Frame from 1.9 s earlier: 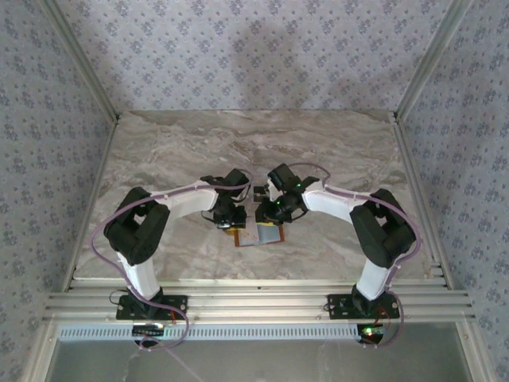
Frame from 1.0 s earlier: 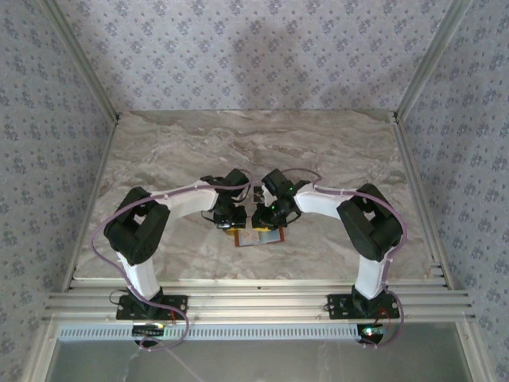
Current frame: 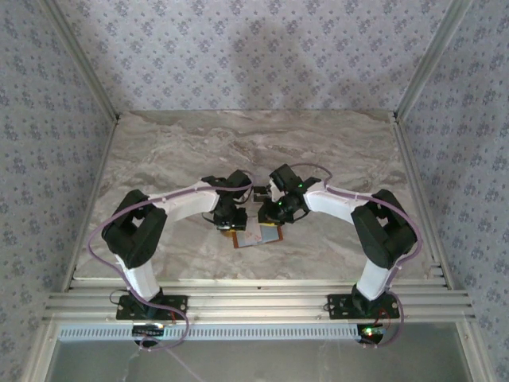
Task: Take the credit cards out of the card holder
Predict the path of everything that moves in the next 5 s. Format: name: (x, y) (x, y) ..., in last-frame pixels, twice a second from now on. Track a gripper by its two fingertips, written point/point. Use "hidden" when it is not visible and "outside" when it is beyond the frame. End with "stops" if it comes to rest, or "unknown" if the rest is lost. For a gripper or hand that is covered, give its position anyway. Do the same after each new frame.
pale pink credit card: (252, 229) (252, 229) (252, 229) (252, 229) (251, 229) (257, 227) (267, 221) (274, 206) (274, 183) (271, 168) (268, 167)
robot's left gripper: (235, 230)/(240, 230) (235, 232)/(240, 232) (235, 232)/(240, 232) (235, 232)/(240, 232) (234, 232)/(239, 232) (234, 232)/(239, 232) (232, 227)/(237, 228) (223, 220)/(229, 220) (214, 220)/(221, 218) stops
robot's right gripper: (260, 222)/(264, 223) (259, 225)/(263, 226) (257, 226)/(261, 227) (255, 227)/(259, 228) (256, 228)/(257, 228) (262, 223)/(263, 223) (270, 219)/(270, 219) (280, 201)/(281, 201) (281, 180)/(281, 180) (273, 164)/(274, 164) (270, 162)/(270, 161)

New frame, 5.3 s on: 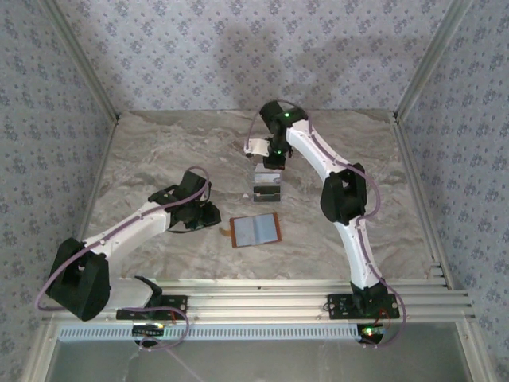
robot's left gripper: (211, 222)/(217, 220) (210, 222)/(216, 220) (209, 222)/(216, 220) (210, 219)/(216, 217) (214, 217)/(221, 215) (217, 223)/(225, 221) (219, 229)/(224, 227) stops
robot's right gripper: (269, 167)/(269, 166) (267, 170)/(267, 166) (267, 164)/(267, 158) (270, 155)/(272, 147) (272, 175)/(275, 174) (257, 202)/(261, 202) (246, 216)/(250, 217) (237, 223)/(242, 223) (236, 228)/(243, 228) (240, 230)/(249, 229) (247, 229)/(259, 226)

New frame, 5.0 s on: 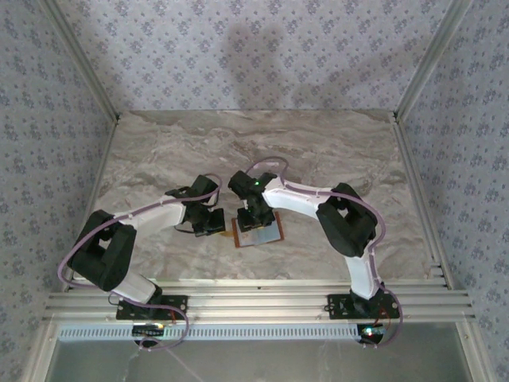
robot's left gripper: (221, 231)/(222, 230) (221, 231)/(222, 230) (219, 231)/(221, 231) (217, 221)/(224, 219) (234, 224)/(237, 223) (233, 232)/(235, 232) (233, 232)/(235, 232) (237, 227)/(239, 226) (236, 230)/(238, 230) stops
robot's right gripper: (247, 229)/(259, 226) (254, 229)/(267, 224) (266, 226)/(280, 222) (273, 225)/(285, 222) (258, 221)/(263, 221) (255, 228)/(258, 228) (256, 228)/(260, 228) stops

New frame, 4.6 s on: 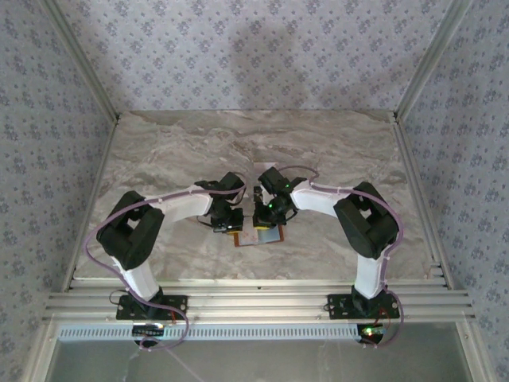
brown card holder: (258, 230) (258, 230) (257, 229) (256, 229) (256, 229) (253, 229) (249, 229) stops
pale pink credit card: (249, 230) (249, 230) (248, 229) (248, 229) (250, 229) (257, 225) (266, 217) (276, 202) (280, 184) (278, 173) (272, 171)
robot's left gripper: (235, 231)/(238, 230) (233, 231)/(236, 231) (233, 231)/(235, 231) (232, 232)/(235, 232) (232, 232)/(234, 231) (232, 231)/(234, 231) (224, 231)/(227, 231) (221, 227)/(226, 227) (212, 222)/(218, 220) (206, 223)/(212, 222) (204, 224)/(210, 222)
robot's right gripper: (255, 227)/(257, 227) (257, 225)/(259, 225) (254, 226)/(259, 228) (252, 227)/(255, 228) (256, 226)/(257, 226) (263, 221)/(263, 221) (270, 213)/(271, 213) (279, 196)/(279, 196) (284, 180)/(285, 180) (275, 163)/(275, 163) (265, 163)/(265, 163)

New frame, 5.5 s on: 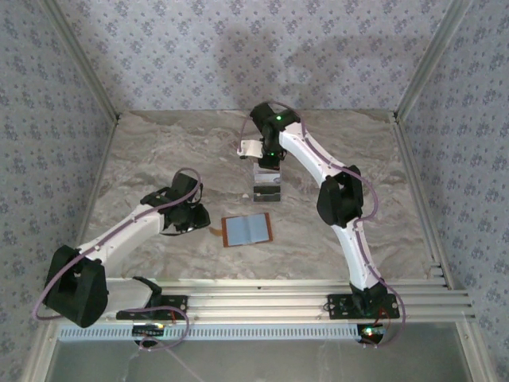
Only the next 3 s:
robot's left gripper: (200, 224)/(206, 222) (200, 223)/(205, 221) (199, 223)/(205, 221) (193, 219)/(207, 215) (169, 201)/(197, 196) (136, 194)/(164, 188) (142, 188)/(169, 184)
robot's right gripper: (265, 166)/(265, 165) (265, 168)/(265, 168) (264, 167)/(265, 163) (276, 158)/(277, 149) (308, 180)/(326, 159) (328, 195)/(355, 188) (336, 187)/(363, 186)

